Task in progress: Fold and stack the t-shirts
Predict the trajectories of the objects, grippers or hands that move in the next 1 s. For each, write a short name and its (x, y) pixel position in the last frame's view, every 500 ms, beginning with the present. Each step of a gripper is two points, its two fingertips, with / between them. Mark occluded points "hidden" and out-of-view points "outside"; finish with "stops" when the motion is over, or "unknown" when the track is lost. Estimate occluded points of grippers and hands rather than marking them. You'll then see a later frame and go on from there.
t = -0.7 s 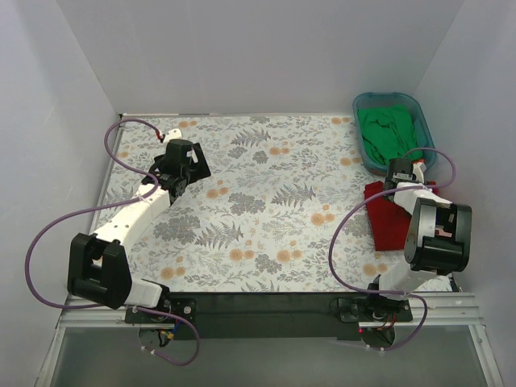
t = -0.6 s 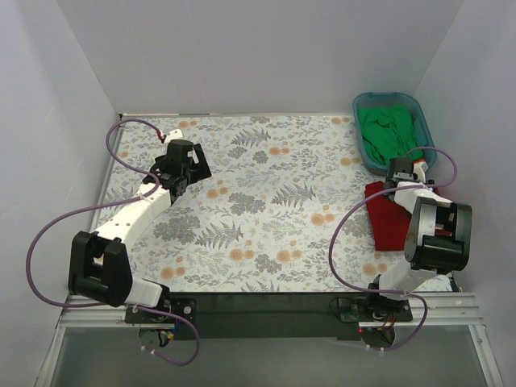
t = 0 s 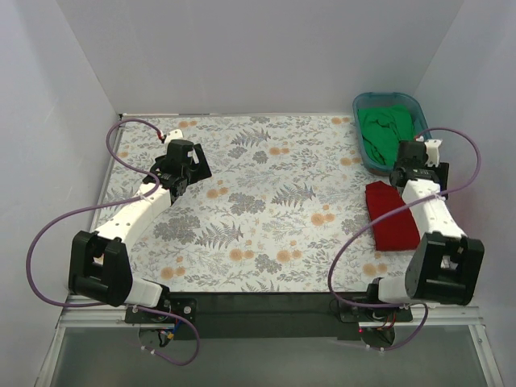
robot's left gripper: (180, 177)/(204, 169) (169, 177)/(196, 165) (133, 200)/(157, 188)
robot's right gripper: (429, 194)/(447, 196) (419, 165)/(454, 177) (424, 203)/(463, 214)

